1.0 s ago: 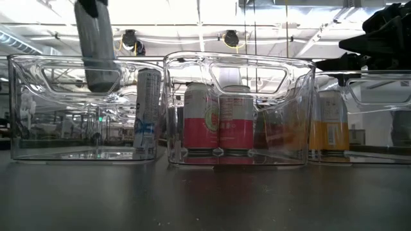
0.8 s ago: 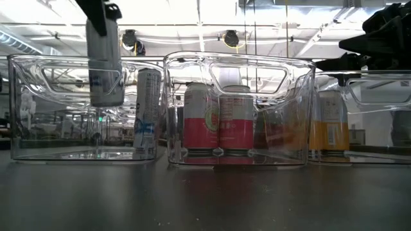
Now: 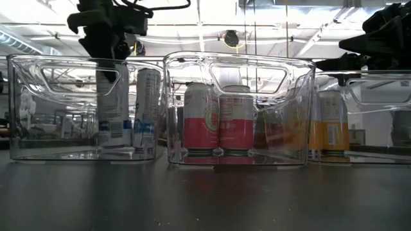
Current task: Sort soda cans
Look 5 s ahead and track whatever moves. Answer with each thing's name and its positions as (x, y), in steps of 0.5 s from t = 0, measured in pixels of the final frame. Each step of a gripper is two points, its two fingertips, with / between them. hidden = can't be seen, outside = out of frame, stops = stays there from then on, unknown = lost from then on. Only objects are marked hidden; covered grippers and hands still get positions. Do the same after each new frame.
left gripper: (112, 83)/(117, 81) (117, 85)/(118, 82) (117, 85)/(118, 83) (118, 85)/(119, 83) (118, 74)/(121, 72) (116, 57)/(119, 56) (92, 33)/(95, 32) (86, 18)/(96, 20) (85, 5)/(105, 13) (87, 17)/(111, 34) (84, 32)/(109, 53)

